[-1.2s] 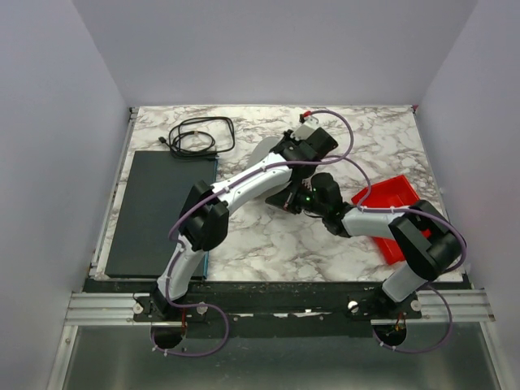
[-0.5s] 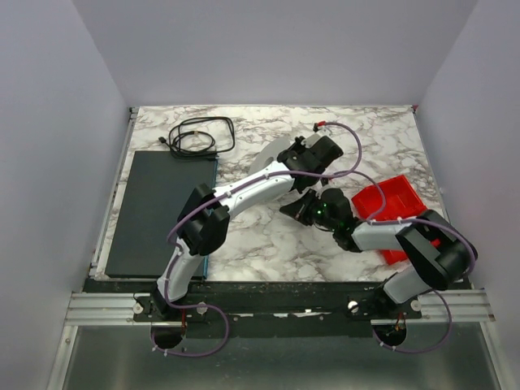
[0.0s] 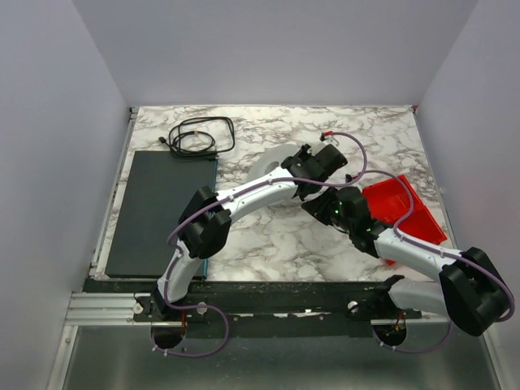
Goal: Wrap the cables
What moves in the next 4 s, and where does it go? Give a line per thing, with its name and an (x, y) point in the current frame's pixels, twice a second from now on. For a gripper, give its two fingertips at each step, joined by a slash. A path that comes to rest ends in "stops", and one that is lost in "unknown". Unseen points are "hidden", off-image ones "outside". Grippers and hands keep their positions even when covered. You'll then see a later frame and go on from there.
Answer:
light grey cable spool: (275, 175) (272, 183) (272, 185) stops
robot's left gripper: (286, 164)/(288, 166) (287, 179)/(292, 183) (288, 190)/(293, 195) (288, 194)/(298, 202) (286, 192)/(303, 205) (282, 184)/(304, 200) (262, 162)/(293, 173) (219, 181)/(249, 184) (220, 181)/(249, 182)
robot's right gripper: (304, 204)/(308, 207) (310, 207)/(314, 210) (311, 209)/(315, 212) (313, 211)/(317, 214) (313, 213)/(319, 215) (315, 205)/(321, 208) (312, 173)/(330, 181) (309, 161)/(332, 168) (313, 158)/(335, 166)

